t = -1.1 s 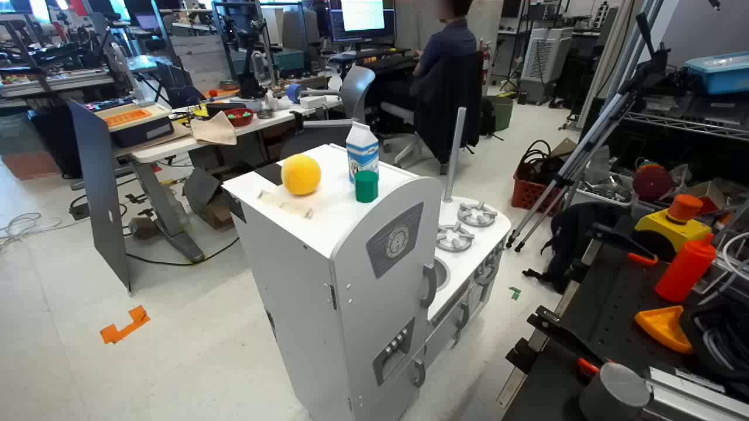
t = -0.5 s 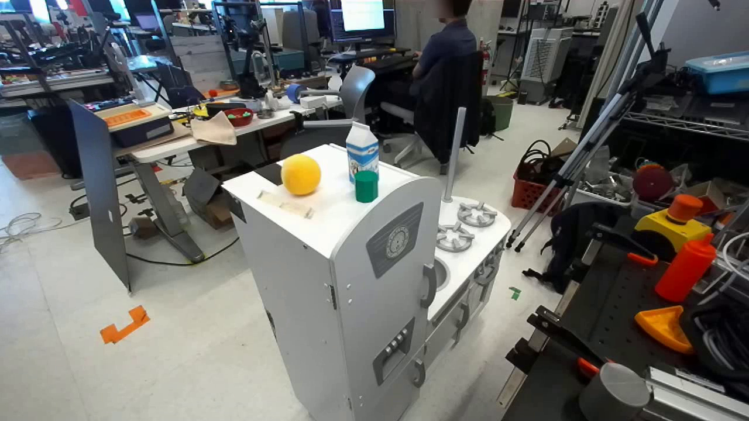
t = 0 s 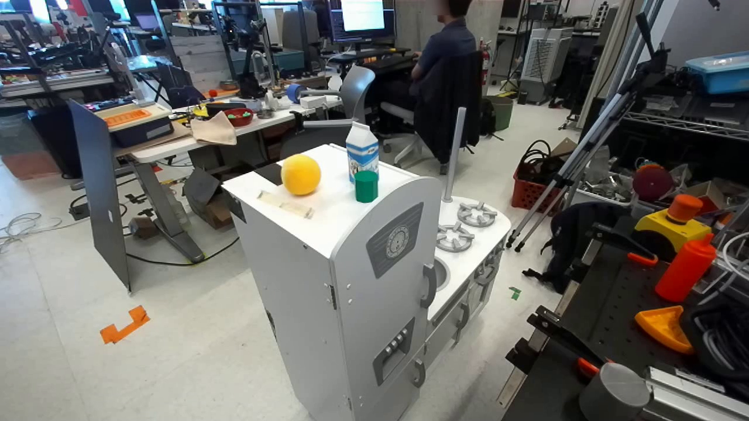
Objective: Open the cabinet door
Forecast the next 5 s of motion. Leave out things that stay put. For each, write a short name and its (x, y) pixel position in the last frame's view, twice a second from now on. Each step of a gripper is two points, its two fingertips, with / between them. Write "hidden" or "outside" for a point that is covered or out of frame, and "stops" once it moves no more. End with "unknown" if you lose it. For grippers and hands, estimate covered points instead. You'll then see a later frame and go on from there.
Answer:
gray toy fridge door with arched top: (390, 305) (390, 305) (390, 305) (390, 305) (390, 305) (390, 306) (396, 310) (419, 337) (423, 362) (423, 355) (423, 348)
gripper: outside (676, 17)/(658, 10) (545, 98)/(505, 94) (479, 130)/(435, 129) (457, 147)/(412, 148) (451, 166)/(406, 168) (466, 187)/(419, 193) (540, 203)/(495, 228) (546, 180)/(507, 209) (532, 168)/(494, 193) (542, 157)/(505, 181)

